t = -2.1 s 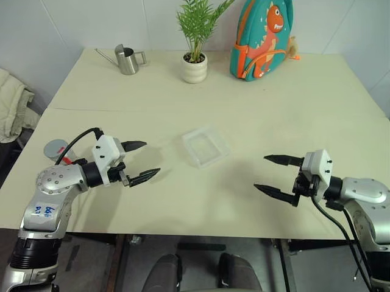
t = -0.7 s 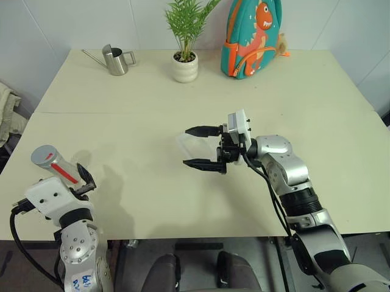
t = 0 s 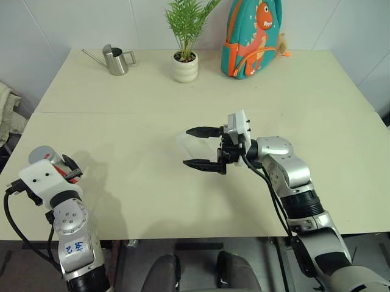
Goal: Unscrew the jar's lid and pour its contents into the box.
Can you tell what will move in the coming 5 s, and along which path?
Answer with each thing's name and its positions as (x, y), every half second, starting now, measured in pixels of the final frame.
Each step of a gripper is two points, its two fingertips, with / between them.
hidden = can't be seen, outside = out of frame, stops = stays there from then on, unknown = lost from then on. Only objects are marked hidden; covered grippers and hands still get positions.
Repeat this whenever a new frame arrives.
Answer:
silver jar with red stripe: (58, 167) (58, 167) (58, 167) (58, 167) (74, 152) (138, 131) (159, 142) (162, 141) (164, 145) (161, 154) (150, 150)
grey lid with red arrow: (43, 156) (43, 155) (42, 156) (42, 156) (61, 139) (133, 113) (156, 125) (158, 124) (160, 128) (157, 136) (146, 132)
left gripper: (34, 170)/(62, 154) (36, 162)/(66, 148) (35, 162)/(62, 149) (37, 161)/(60, 151) (61, 143)/(81, 139) (150, 116)/(159, 127) (175, 128)/(178, 143) (176, 127)/(179, 143) (179, 130)/(183, 149) (181, 140)/(186, 161) (173, 137)/(175, 155)
right gripper: (185, 132)/(182, 162) (186, 134)/(183, 164) (188, 139)/(185, 168) (190, 144)/(188, 172) (189, 137)/(185, 164) (180, 108)/(169, 134) (159, 103)/(147, 130) (157, 110)/(148, 131) (155, 116)/(150, 137) (157, 120)/(163, 149) (161, 109)/(165, 143)

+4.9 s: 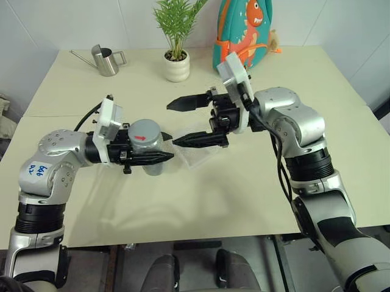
right gripper: (166, 107)/(172, 142) (141, 114)/(140, 150) (140, 111)/(135, 142) (141, 112)/(137, 144) (143, 114)/(140, 147) (143, 114)/(138, 146) (157, 108)/(155, 138) (185, 99)/(181, 127) (140, 117)/(138, 151) (141, 112)/(138, 144) (176, 102)/(172, 129)

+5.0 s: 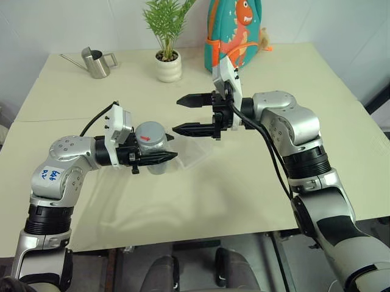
silver jar with red stripe: (154, 150) (154, 151) (155, 151) (155, 151) (152, 147) (147, 140) (143, 125) (166, 116) (177, 94) (186, 94) (149, 100)
grey lid with red arrow: (150, 133) (151, 134) (151, 134) (151, 130) (180, 120) (221, 129) (257, 137) (261, 138) stops
left gripper: (174, 137)/(178, 154) (175, 138)/(179, 155) (175, 138)/(179, 155) (175, 138)/(179, 155) (172, 134)/(176, 151) (167, 127)/(171, 143) (160, 113)/(166, 128) (171, 108)/(182, 122) (186, 92)/(198, 88) (197, 95)/(210, 93) (160, 97)/(157, 82)
right gripper: (176, 102)/(172, 129) (169, 96)/(169, 126) (144, 116)/(143, 147) (145, 115)/(144, 138) (177, 102)/(172, 122) (220, 105)/(211, 125) (249, 116)/(239, 141) (247, 130)/(237, 156) (242, 131)/(231, 157) (240, 134)/(228, 158) (236, 133)/(225, 158)

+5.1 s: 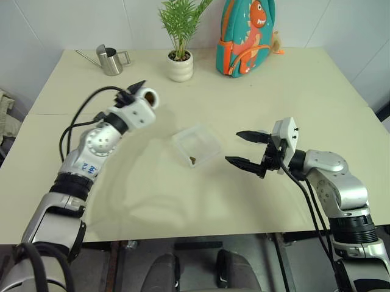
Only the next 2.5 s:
silver jar with red stripe: (142, 102) (72, 128) (65, 142) (64, 151) (61, 152) (56, 156)
grey lid with red arrow: (262, 137) (258, 136) (257, 137) (255, 137) (254, 136) (251, 136)
small brown pellets: (193, 160) (191, 160) (190, 161) (188, 162) (187, 162) (183, 163)
left gripper: (152, 97)/(146, 80) (59, 116)/(84, 116) (50, 136)/(82, 134) (55, 151)/(92, 150) (91, 146)/(117, 161) (125, 142)/(140, 172)
right gripper: (235, 133)/(225, 158) (231, 136)/(221, 158) (228, 136)/(219, 158) (228, 135)/(220, 158) (240, 132)/(231, 155) (249, 132)/(240, 156)

